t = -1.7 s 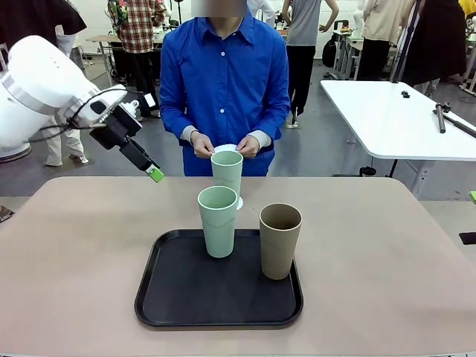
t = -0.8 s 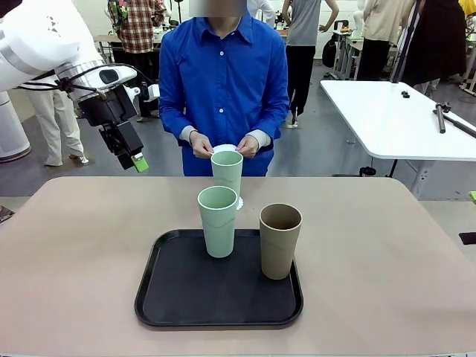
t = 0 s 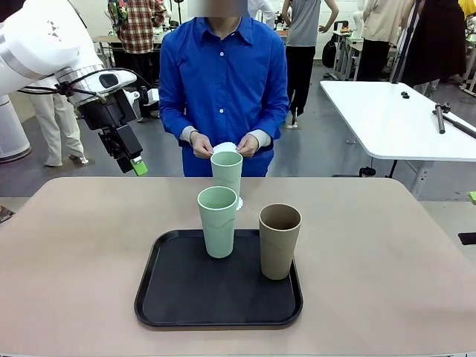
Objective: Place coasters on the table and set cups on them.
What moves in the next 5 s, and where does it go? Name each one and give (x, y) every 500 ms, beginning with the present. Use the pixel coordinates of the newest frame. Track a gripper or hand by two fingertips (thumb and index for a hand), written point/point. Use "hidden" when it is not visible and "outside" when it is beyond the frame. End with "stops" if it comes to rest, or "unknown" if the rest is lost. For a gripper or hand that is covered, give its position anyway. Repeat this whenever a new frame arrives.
white scalloped coaster: (226, 149) (226, 150) (225, 150) (226, 151) (226, 151) (226, 151) (226, 151) (227, 151) (239, 151) (250, 152) (262, 152)
hand on the right: (237, 148)/(238, 152) (237, 149)/(238, 153) (237, 150)/(238, 153) (238, 151)/(240, 154) (237, 151)/(240, 154) (237, 150)/(239, 154) (237, 150)/(239, 154) (238, 150)/(240, 154) (249, 149)/(250, 154) (261, 149)/(259, 154) (272, 148)/(269, 155)
robot's left gripper: (143, 174)/(130, 172) (143, 174)/(130, 172) (143, 174)/(130, 172) (124, 175)/(108, 172) (52, 201)/(20, 199) (53, 196)/(26, 198) (4, 171)/(20, 187) outside outside outside outside

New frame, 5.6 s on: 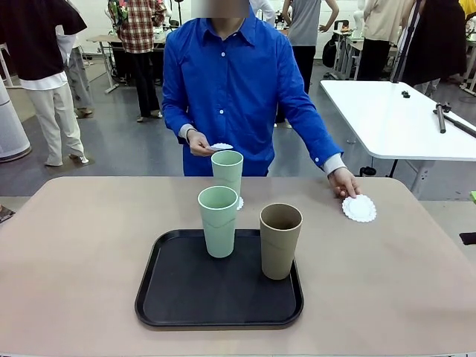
white scalloped coaster: (220, 147) (220, 148) (217, 149) (212, 151) (206, 152) (205, 153) (210, 152) (217, 152) (218, 152) stops
hand on the left: (209, 147)/(215, 152) (209, 148)/(214, 152) (207, 149)/(212, 154) (202, 151)/(208, 155) (195, 152)/(203, 157) (195, 152)/(203, 157) (202, 152)/(207, 156) (208, 152)/(209, 156) (209, 151)/(209, 156) stops
hand on the right: (354, 197)/(358, 194) (348, 193)/(353, 192) (285, 169)/(287, 171) (222, 147)/(221, 152) (216, 148)/(217, 153) (215, 149)/(217, 154) (221, 149)/(223, 153) (227, 149)/(229, 153) (228, 148)/(230, 152) stops
robot's right gripper: (464, 237)/(472, 198) (464, 237)/(472, 198) (464, 237)/(472, 198) (464, 237)/(472, 198) (464, 236)/(472, 197) (444, 190)/(446, 161) (397, 181)/(388, 183) (379, 202)/(371, 214) (378, 196)/(370, 208) (367, 186)/(370, 198) (347, 216)/(360, 237)

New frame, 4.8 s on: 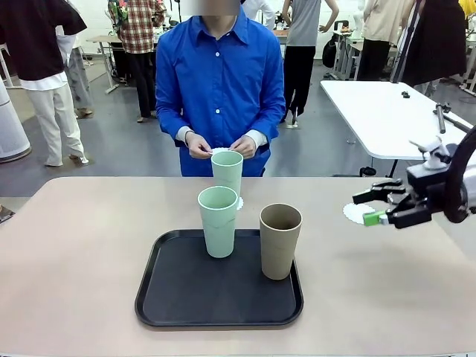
robot's right gripper: (354, 202)/(364, 221) (344, 226)/(358, 248) (346, 225)/(359, 246) (334, 223)/(348, 244) (320, 226)/(332, 250) (307, 226)/(317, 249) (299, 226)/(306, 248) (289, 233)/(297, 255) (281, 238)/(290, 260) (277, 239)/(286, 262) (270, 242)/(280, 265)

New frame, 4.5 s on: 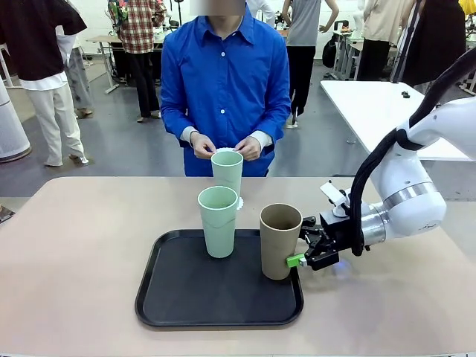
brown cup: (280, 240) (280, 240) (279, 240) (279, 232) (285, 185) (310, 146) (345, 126) (380, 106) (392, 103) (404, 99) (412, 101)
robot's right gripper: (277, 239)/(286, 262) (270, 242)/(280, 265) (265, 253)/(267, 258) (265, 242)/(274, 262) (268, 195)/(279, 215) (275, 153)/(285, 170) (283, 151)/(292, 167) (371, 114)/(372, 123) (400, 105)/(401, 109) (401, 105)/(402, 109) (393, 114)/(397, 121)

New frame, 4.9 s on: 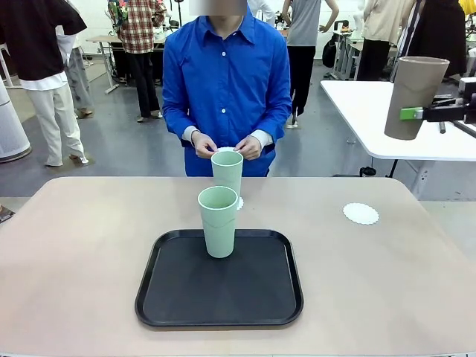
brown cup: (414, 97) (403, 121) (391, 145) (381, 165) (374, 177) (372, 180) (372, 180) (368, 187) stops
robot's right gripper: (397, 109)/(400, 114) (385, 132)/(391, 142) (378, 151)/(382, 162) (368, 172)/(372, 182) (361, 184)/(365, 194) (361, 185)/(365, 195) (360, 185)/(365, 195) (355, 190)/(361, 203) (356, 189)/(362, 203) (356, 193)/(362, 206) (358, 192)/(364, 207)

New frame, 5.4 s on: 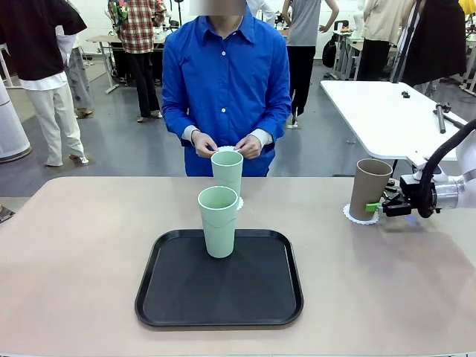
robot's right gripper: (359, 192)/(366, 207) (359, 192)/(366, 206) (360, 192)/(368, 206) (366, 191)/(375, 204) (373, 190)/(382, 203) (400, 185)/(406, 196) (415, 191)/(410, 194) (411, 186)/(398, 195) (441, 166)/(415, 180) stops

